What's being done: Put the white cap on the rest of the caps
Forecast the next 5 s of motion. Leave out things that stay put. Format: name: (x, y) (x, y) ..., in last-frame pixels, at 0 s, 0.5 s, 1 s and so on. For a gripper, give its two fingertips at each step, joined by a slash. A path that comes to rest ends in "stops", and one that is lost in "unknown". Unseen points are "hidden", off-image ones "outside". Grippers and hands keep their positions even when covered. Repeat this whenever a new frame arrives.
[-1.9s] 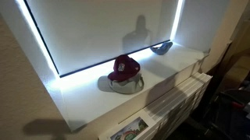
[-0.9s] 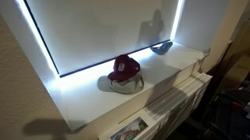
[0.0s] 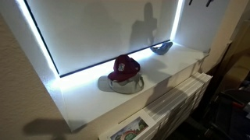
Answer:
gripper: (206, 6)/(190, 4) (191, 24)/(177, 26) (189, 25)/(176, 27) (217, 19)/(202, 18) (224, 17)/(210, 16) (206, 27)/(194, 27) (197, 36)/(187, 39) (200, 38)/(190, 39) (204, 41)/(196, 41) (184, 29)/(179, 27) (168, 33)/(165, 30)

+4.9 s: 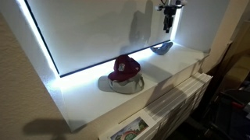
pale grey-white baseball cap: (162, 48) (162, 48) (162, 48) (162, 48) (162, 48) (162, 48) (162, 48) (162, 48) (161, 49) (159, 48) (151, 43)
gripper: (167, 33)/(165, 30) (165, 32)/(164, 29) (155, 36)/(159, 34) (154, 34)/(159, 33) (164, 39)/(171, 37) (166, 41)/(173, 39) (169, 48)/(176, 46) (169, 48)/(174, 47) (171, 49)/(172, 48) (170, 47)/(170, 47) (150, 37)/(150, 37)

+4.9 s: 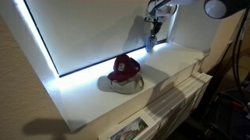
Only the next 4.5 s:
pale grey-white baseball cap: (151, 43) (152, 45) (153, 46) (152, 53) (142, 54) (129, 41) (123, 23) (122, 23) (112, 34) (121, 58)
gripper: (153, 38)/(153, 38) (144, 29)/(144, 29) (155, 26)/(155, 25) (156, 41)/(155, 40) (144, 50)/(144, 49) (132, 27)/(133, 26) (129, 6)/(130, 5) (126, 7)/(127, 7) (119, 19)/(121, 17) (128, 31)/(134, 23)

